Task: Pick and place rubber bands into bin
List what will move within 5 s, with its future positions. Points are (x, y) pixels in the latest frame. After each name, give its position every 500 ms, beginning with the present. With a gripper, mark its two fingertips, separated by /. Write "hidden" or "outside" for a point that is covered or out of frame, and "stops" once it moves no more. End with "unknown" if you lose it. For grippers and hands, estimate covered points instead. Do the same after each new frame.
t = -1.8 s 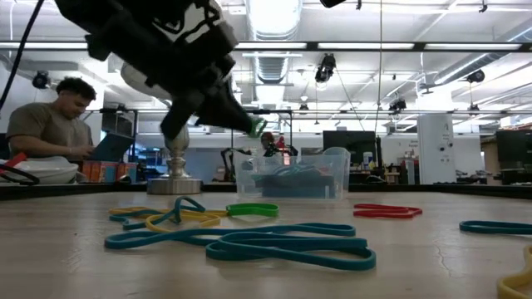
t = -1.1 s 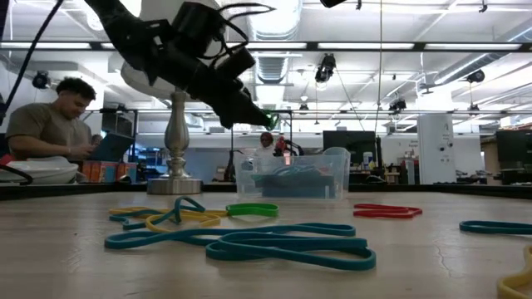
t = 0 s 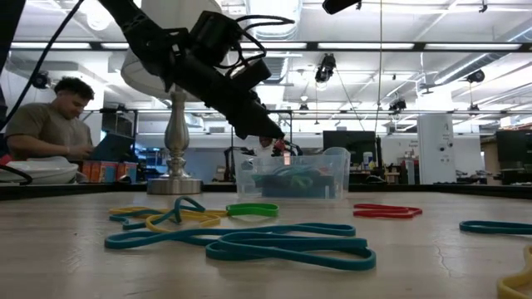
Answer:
robot's left gripper: (279, 130)/(282, 134) (245, 122)/(244, 125) (188, 115)/(180, 117) (181, 108)/(172, 110) stops
robot's right gripper: (327, 12)/(325, 12) (351, 62)/(348, 62) (357, 149)/(354, 148) (388, 196)/(384, 194) (383, 218)/(381, 216) (388, 214)/(385, 212) (387, 213)/(383, 212) (394, 226)/(390, 225) (395, 230)/(393, 229) (400, 240)/(397, 239) (406, 248)/(406, 248)

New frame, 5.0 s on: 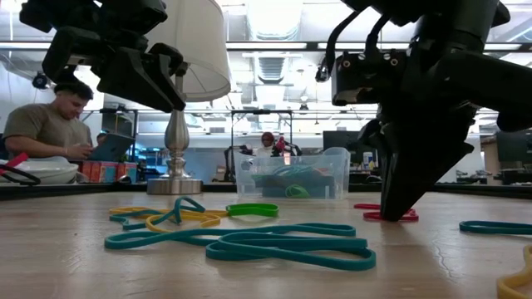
red rubber band: (387, 213) (365, 194) (337, 157) (310, 120) (289, 106) (293, 137) (297, 169) stops
robot's left gripper: (182, 107)/(173, 109) (182, 107)/(173, 109) (182, 107)/(173, 109) (182, 107)/(173, 109) (182, 108)/(173, 109) (182, 108)/(173, 109) (182, 108)/(173, 109) (182, 111)/(173, 112) (156, 109)/(143, 108) (117, 173)/(97, 175) (131, 209)/(113, 214)
robot's right gripper: (406, 248)/(406, 248) (353, 180)/(353, 180) (303, 116)/(303, 116) (283, 60)/(283, 60) (282, 58)/(282, 58) (284, 104)/(284, 104) (282, 122)/(283, 122) (276, 116)/(278, 116) (286, 81)/(282, 82) (298, 50)/(294, 50) (298, 50)/(295, 50)

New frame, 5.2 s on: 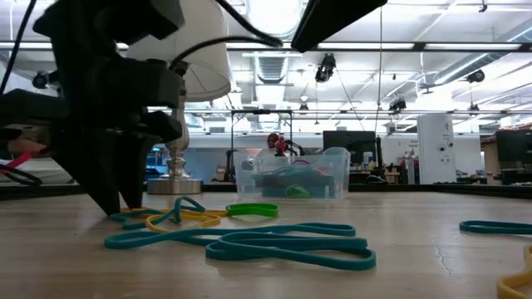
yellow rubber band: (166, 213) (167, 213) (166, 212) (168, 200) (173, 181) (194, 126) (233, 115) (262, 145) (272, 201) stops
robot's left gripper: (134, 210)/(118, 215) (108, 241)/(97, 244) (109, 239)/(109, 239) (138, 172)/(137, 172) (166, 141)/(166, 141) (196, 83)/(196, 83) (238, 69)/(238, 69) (274, 74)/(274, 74) (258, 115)/(258, 115) (243, 168)/(243, 168) (261, 174)/(255, 178)
robot's right gripper: (298, 51)/(295, 50) (299, 51)/(296, 51) (300, 54)/(297, 54) (301, 56)/(299, 56) (301, 57)/(299, 56) (301, 57)/(299, 56) (323, 51)/(322, 50) (357, 22)/(356, 20) stops

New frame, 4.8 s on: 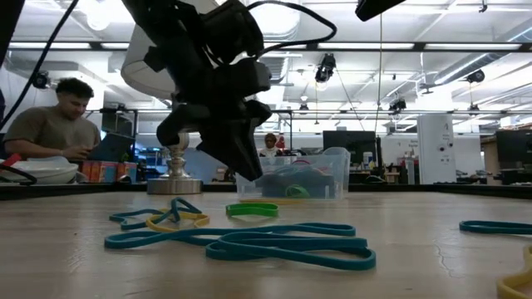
green rubber band: (297, 192) (297, 192) (293, 192) (286, 192) stops
yellow rubber band: (272, 201) (272, 201) (272, 201) (271, 201) (270, 201) (276, 186) (273, 116) (275, 118) (280, 141) (283, 152) (284, 161)
robot's left gripper: (256, 176)/(254, 178) (265, 173)/(258, 177) (269, 201)/(263, 206) (255, 207)/(251, 209) (256, 206)/(256, 206) (265, 181)/(265, 181) (273, 90)/(273, 90) (281, 92)/(281, 92) (282, 126)/(282, 126) (284, 123)/(284, 126) (222, 126)/(217, 128)
robot's right gripper: (360, 19)/(358, 18) (359, 19)/(358, 18) (360, 20)/(358, 19) (360, 21)/(358, 19) (360, 21)/(358, 19) (360, 21)/(359, 20) (360, 21)/(359, 20) (360, 21)/(359, 20) (360, 21)/(359, 20) (360, 21)/(359, 20) (363, 35)/(362, 34)

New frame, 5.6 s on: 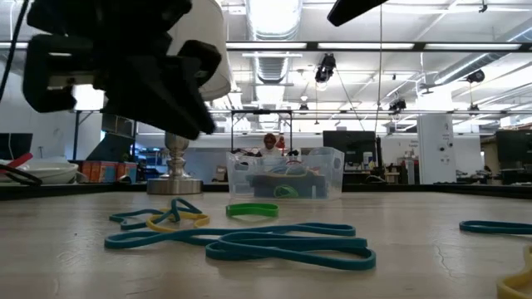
green rubber band: (252, 210) (252, 210) (253, 210) (253, 210) (247, 196) (237, 173) (258, 133) (267, 124) (270, 136) (272, 150) (276, 168)
robot's left gripper: (206, 132)/(195, 136) (240, 183)/(231, 189) (246, 211)/(238, 216) (237, 218)/(227, 222) (231, 222)/(231, 222) (240, 171)/(240, 171) (259, 121)/(259, 121) (273, 115)/(273, 115) (278, 126)/(278, 126) (278, 136)/(278, 137) (263, 136)/(263, 140)
robot's right gripper: (332, 25)/(330, 25) (332, 26)/(331, 25) (334, 27)/(332, 27) (334, 27)/(332, 27) (334, 27)/(332, 27) (336, 29)/(334, 29) (336, 30)/(335, 29) (337, 31)/(335, 30) (337, 31)/(335, 30) (337, 31)/(335, 30) (345, 35)/(342, 35)

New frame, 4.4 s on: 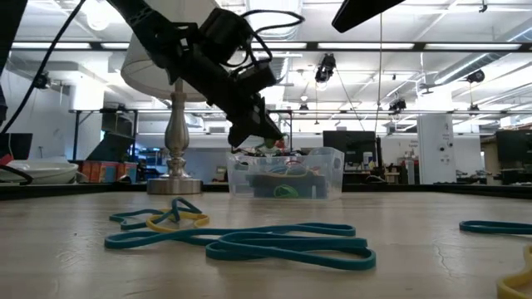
green rubber band: (271, 147) (275, 164) (276, 168) stops
teal rubber band: (500, 228) (500, 228) (500, 228) (500, 228) (500, 228) (500, 228) (500, 228) (500, 228) (501, 228) (504, 228) (482, 212)
yellow rubber band: (519, 277) (519, 277) (519, 277) (519, 277) (519, 277) (519, 277) (519, 277) (519, 277) (516, 279) (510, 270) (504, 263)
robot's left gripper: (279, 135)/(279, 136) (270, 136)/(271, 140) (229, 113)/(227, 116) (184, 97)/(179, 100) (179, 99)/(173, 102) stops
robot's right gripper: (337, 31)/(335, 30) (340, 33)/(338, 32) (412, 112)/(407, 112) (522, 184)/(509, 183) outside outside outside outside outside outside (483, 165)/(483, 165)

